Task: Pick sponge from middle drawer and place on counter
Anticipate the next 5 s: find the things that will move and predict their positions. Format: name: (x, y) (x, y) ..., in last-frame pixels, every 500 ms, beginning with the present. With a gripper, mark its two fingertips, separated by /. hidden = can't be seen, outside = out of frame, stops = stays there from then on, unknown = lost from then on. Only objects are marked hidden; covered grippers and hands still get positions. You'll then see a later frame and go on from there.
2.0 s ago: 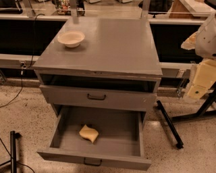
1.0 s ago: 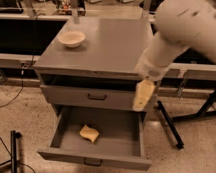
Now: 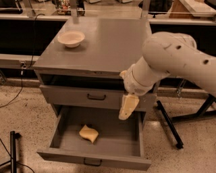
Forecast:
robot gripper with yellow fingers: (120, 74)/(122, 118) (106, 82)/(107, 135) (100, 83)/(101, 135) (100, 84)/(100, 132) (102, 89)/(99, 133) (104, 93)/(98, 134) (106, 97)/(98, 136) (109, 100)/(99, 138) (109, 106)/(98, 142) (106, 110)/(96, 145) (103, 112)/(94, 146)

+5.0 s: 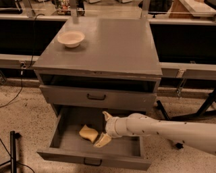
yellow sponge: (89, 133) (89, 133) (89, 133) (89, 133) (89, 133) (89, 133) (88, 132) (88, 131) (87, 130) (85, 129) (83, 128)
robot gripper with yellow fingers: (103, 112)/(94, 146) (95, 115)/(88, 147) (92, 117)/(85, 147) (93, 119)/(86, 146) (94, 121)/(87, 145) (95, 122)/(88, 144) (95, 123)/(88, 143) (94, 124)/(88, 140) (92, 124)/(87, 138) (90, 123)/(86, 137) (88, 122)/(85, 136)

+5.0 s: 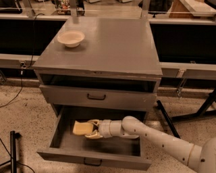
yellow sponge: (83, 128) (83, 133) (86, 142) (98, 131) (109, 121) (101, 98) (84, 84) (87, 80) (90, 75) (94, 68) (99, 60)
robot gripper with yellow fingers: (88, 122)/(85, 136) (87, 124)/(87, 140) (88, 130)/(92, 149) (100, 119)/(105, 138) (112, 107)/(118, 128) (104, 87)/(107, 105) (88, 76)/(89, 91) (92, 70)/(93, 86) (95, 65)/(96, 82) (99, 59)/(100, 76) (104, 52)/(104, 67)

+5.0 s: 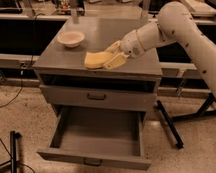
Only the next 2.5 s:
yellow sponge: (99, 60) (109, 54) (113, 54) (115, 55) stops
robot gripper with yellow fingers: (104, 52)/(104, 67) (114, 48)/(112, 61) (119, 49)/(116, 61) (122, 49)/(117, 63) (125, 46)/(116, 66) (127, 43)/(116, 68)

